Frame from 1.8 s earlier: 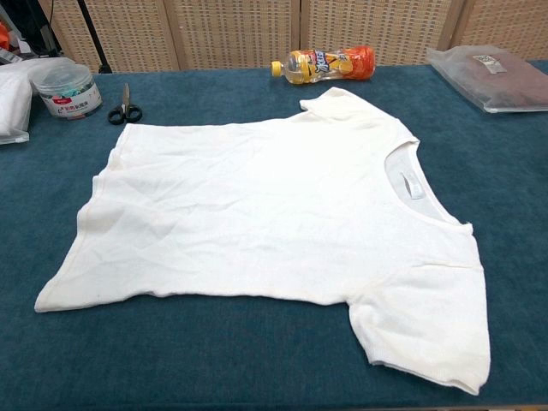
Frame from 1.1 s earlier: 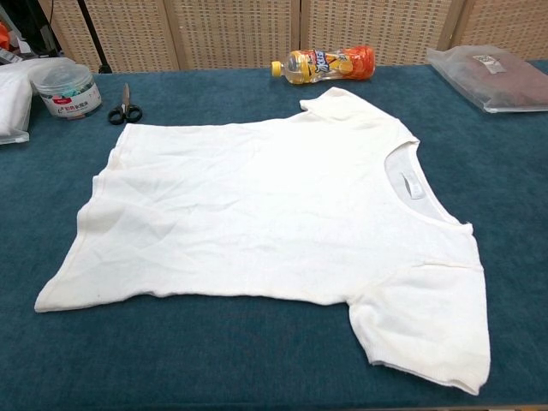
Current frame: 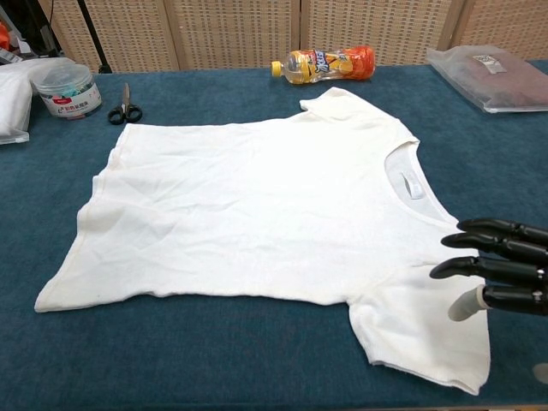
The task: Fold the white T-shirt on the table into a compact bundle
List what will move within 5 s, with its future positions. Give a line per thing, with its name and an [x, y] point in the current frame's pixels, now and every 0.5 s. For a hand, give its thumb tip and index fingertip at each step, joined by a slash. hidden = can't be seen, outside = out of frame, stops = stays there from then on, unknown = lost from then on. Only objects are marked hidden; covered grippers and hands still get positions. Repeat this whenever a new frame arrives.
white T-shirt: [287, 221] [286, 220] [285, 219] [285, 217] [284, 216] [285, 216] [286, 215] [287, 216] [288, 225] [288, 251] [286, 253]
left robot hand: outside outside outside outside outside [46, 306]/[84, 259] [64, 287]/[81, 277] [57, 271]/[67, 270] [26, 273]/[38, 274] [0, 303]/[7, 302] [0, 291]/[5, 288]
right robot hand: [534, 372]/[451, 316] [472, 365]/[400, 310] [446, 351]/[415, 325] [453, 338]/[448, 332] [462, 336]/[458, 329] [470, 336]/[464, 329] [476, 335]/[470, 328] [484, 344]/[477, 335] [502, 380]/[494, 369] [521, 409]/[511, 408] [520, 377]/[512, 371]

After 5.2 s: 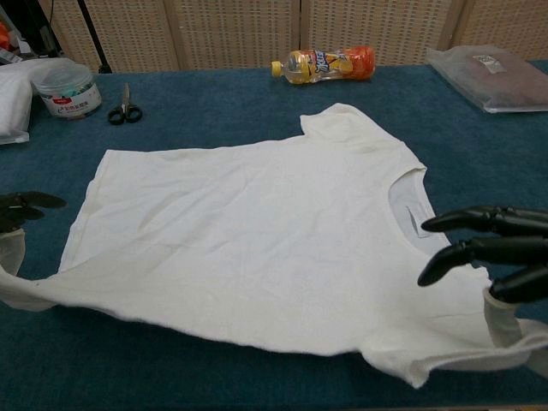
white T-shirt: [286, 250] [278, 204] [261, 175] [257, 175] [259, 176] [262, 172] [261, 173] [258, 176] stops
left robot hand: [0, 276]/[9, 271] [39, 164]/[51, 170] [69, 114]/[79, 119] [82, 135]/[88, 136] [109, 156]/[116, 117] [93, 93]/[93, 41] [70, 89]/[70, 36] [57, 87]/[57, 35] [42, 99]/[45, 43] [23, 122]/[32, 60] [3, 156]/[23, 86]
right robot hand: [516, 354]/[509, 344] [438, 140]/[431, 122] [392, 96]/[388, 80] [378, 112]/[375, 98] [374, 113]/[367, 98] [367, 85]/[366, 69] [362, 86]/[360, 57] [362, 88]/[351, 29] [384, 85]/[370, 8] [409, 92]/[391, 7] outside

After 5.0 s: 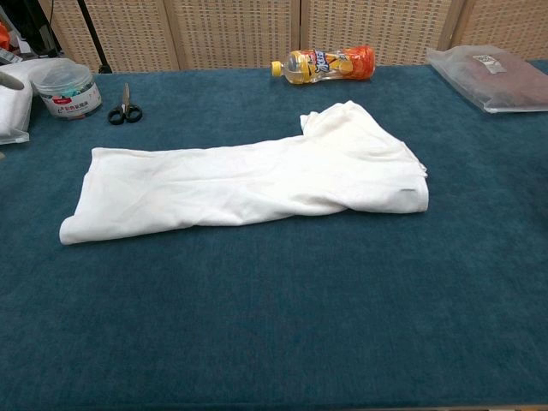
white T-shirt: [257, 177] [257, 177] [257, 177] [257, 177] [257, 177] [256, 177] [253, 176] [177, 170] [90, 168] [64, 167] [96, 163]
left robot hand: [3, 156]/[23, 86] [10, 216]/[39, 143] [47, 170]/[65, 110] [82, 162]/[94, 133] [106, 164]/[115, 141] [108, 165]/[111, 148] [100, 158]/[98, 145] [20, 138]/[19, 125] [0, 130]/[0, 117] [1, 108]/[2, 95] [30, 81]/[31, 67]

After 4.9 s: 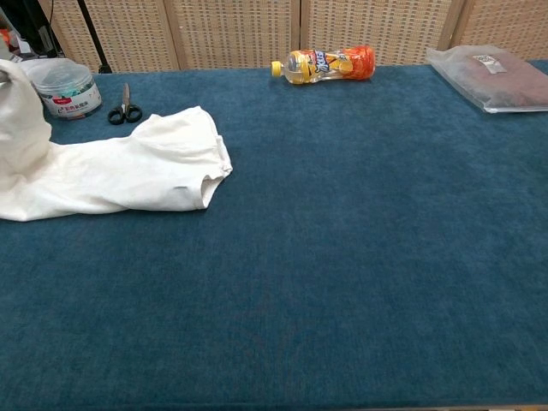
white T-shirt: [90, 163] [122, 163] [135, 165] [138, 166] [139, 167] [139, 167] [139, 167] [139, 167] [139, 165] [142, 164] [140, 168]
left robot hand: [7, 77]/[9, 63] [121, 98]/[119, 83] [156, 104]/[154, 91] [180, 110]/[178, 89] [175, 109]/[174, 50] [102, 121]/[122, 71] [82, 146]/[101, 110] [86, 153]/[97, 131] [95, 138]/[101, 125] [120, 128]/[128, 114] [168, 169]/[178, 156]

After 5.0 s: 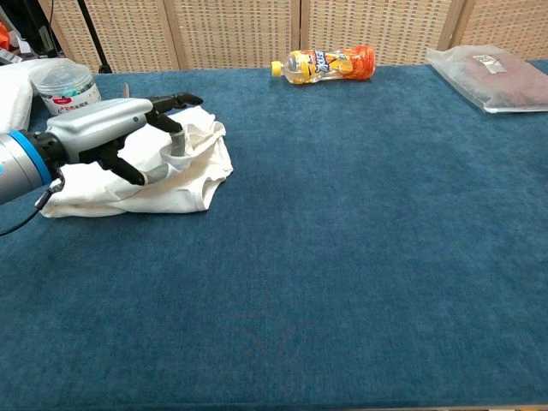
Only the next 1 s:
left robot hand: [168, 169]/[178, 156] [177, 157]/[207, 59] [183, 173]/[208, 88]

